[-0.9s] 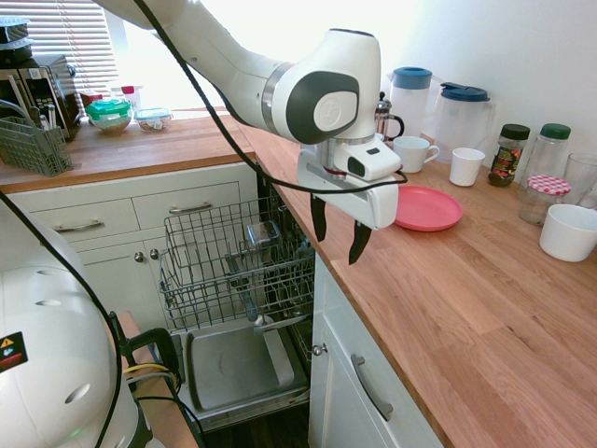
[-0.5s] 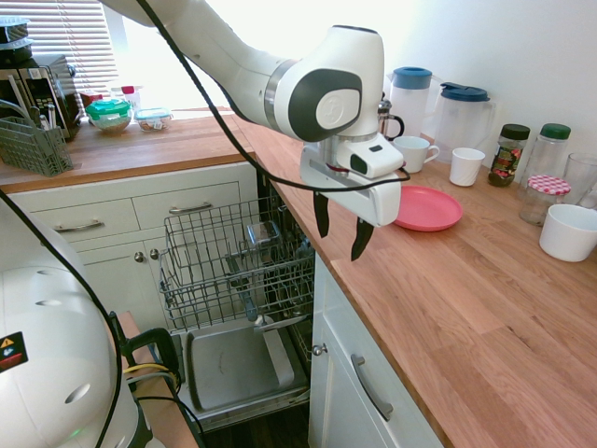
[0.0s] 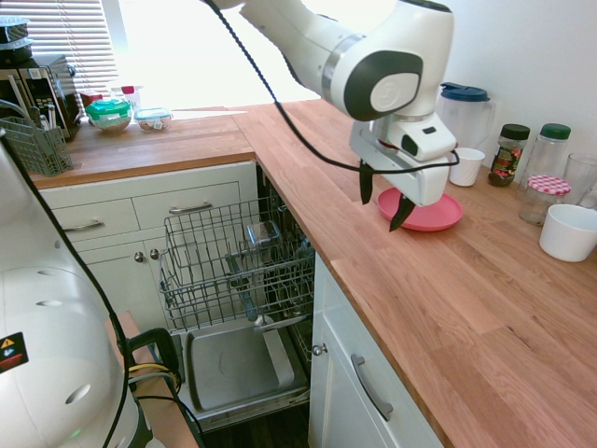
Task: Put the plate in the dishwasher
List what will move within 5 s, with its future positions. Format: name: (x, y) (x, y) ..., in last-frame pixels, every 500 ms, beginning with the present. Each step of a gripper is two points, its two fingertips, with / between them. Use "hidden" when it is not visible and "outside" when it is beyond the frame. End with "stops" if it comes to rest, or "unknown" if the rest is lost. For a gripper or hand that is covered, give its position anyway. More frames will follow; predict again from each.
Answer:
red plastic plate: (419, 207) (419, 207) (419, 207) (419, 207) (417, 206) (415, 204) (410, 186) (372, 146) (305, 137) (258, 136) (239, 148)
gripper: (391, 229)/(365, 204) (432, 232)/(412, 205) (445, 231)/(428, 203) (446, 233)/(429, 205) (441, 231)/(430, 211) (438, 231)/(431, 219) (439, 203)/(438, 202) (407, 134)/(407, 134) (316, 100)/(316, 100) (277, 102)/(277, 102) (248, 109)/(248, 109)

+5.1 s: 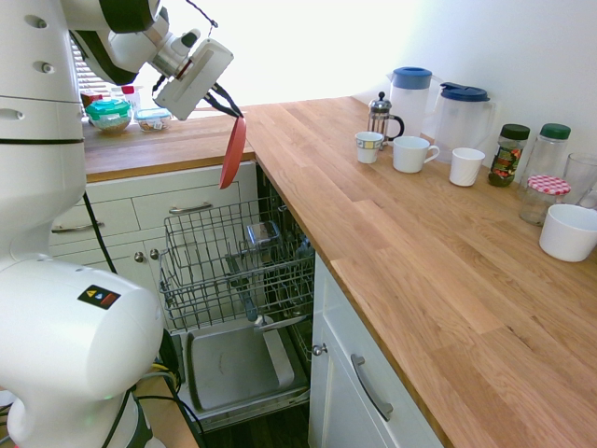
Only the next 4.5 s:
red plastic plate: (233, 152) (218, 171) (218, 176) (219, 184) (220, 200) (221, 216) (221, 229) (222, 238) stops
gripper: (239, 115)/(239, 115) (218, 136)/(218, 136) (212, 139)/(212, 139) (218, 152)/(218, 152) (214, 170)/(214, 170) (217, 186)/(217, 186) (215, 196)/(215, 196) (217, 207)/(217, 207) (217, 209)/(216, 210) (209, 199)/(205, 211)

